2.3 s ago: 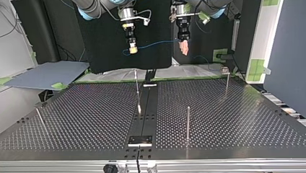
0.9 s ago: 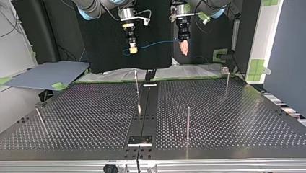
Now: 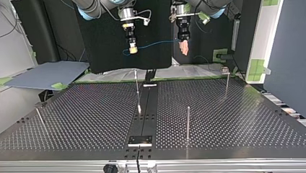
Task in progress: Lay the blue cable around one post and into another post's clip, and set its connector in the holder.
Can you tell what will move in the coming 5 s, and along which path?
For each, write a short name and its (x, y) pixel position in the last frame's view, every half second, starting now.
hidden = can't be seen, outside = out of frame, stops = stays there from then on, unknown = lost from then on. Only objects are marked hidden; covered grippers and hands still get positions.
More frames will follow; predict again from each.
blue cable: (174, 42) (174, 42) (174, 42) (174, 41) (174, 39) (173, 36) (173, 36) (171, 42) (170, 46) (169, 53) (171, 59)
robot's left gripper: (184, 47) (184, 47) (184, 47) (184, 47) (184, 46) (183, 41) (184, 37) (177, 43) (176, 51) (176, 56) (178, 66)
robot's right gripper: (133, 50) (133, 50) (133, 50) (133, 50) (133, 47) (133, 47) (133, 47) (137, 46) (139, 56) (135, 63) (131, 73)

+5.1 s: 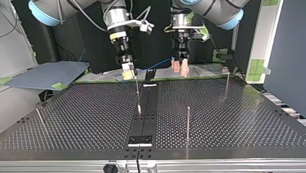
blue cable: (171, 60) (175, 69) (178, 77) (182, 88) (186, 97) (191, 106) (192, 114) (188, 117) (185, 118) (182, 118) (180, 119)
robot's left gripper: (180, 67) (190, 81) (195, 90) (202, 100) (205, 107) (216, 121) (215, 126) (208, 123) (207, 121) (204, 118) (203, 118)
robot's right gripper: (129, 75) (130, 71) (131, 79) (137, 90) (142, 98) (145, 107) (143, 116) (136, 118) (125, 112) (113, 107) (96, 102)

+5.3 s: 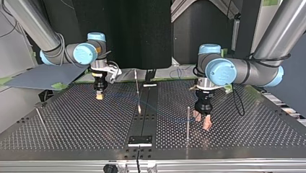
blue cable: (178, 120) (174, 114) (171, 108) (170, 103) (170, 99) (170, 98) (170, 97) stops
robot's left gripper: (202, 118) (202, 118) (202, 118) (202, 118) (203, 118) (204, 118) (204, 118) (204, 118) (206, 118) (204, 113) (208, 113)
robot's right gripper: (102, 94) (112, 76) (111, 59) (109, 42) (109, 34) (98, 51) (100, 56) (102, 55) stops

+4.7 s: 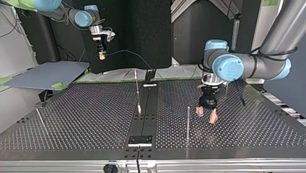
robot's left gripper: (207, 113) (209, 112) (206, 114) (206, 111) (205, 109) (205, 103) (216, 103) (224, 112) (221, 119) (210, 107) (207, 96)

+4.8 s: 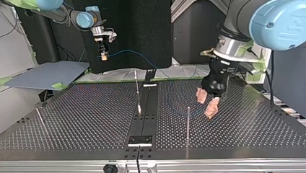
robot's left gripper: (207, 100) (208, 93) (212, 93) (212, 93) (212, 93) (212, 93) (211, 92) (191, 80) (175, 65) (166, 46) (161, 25)

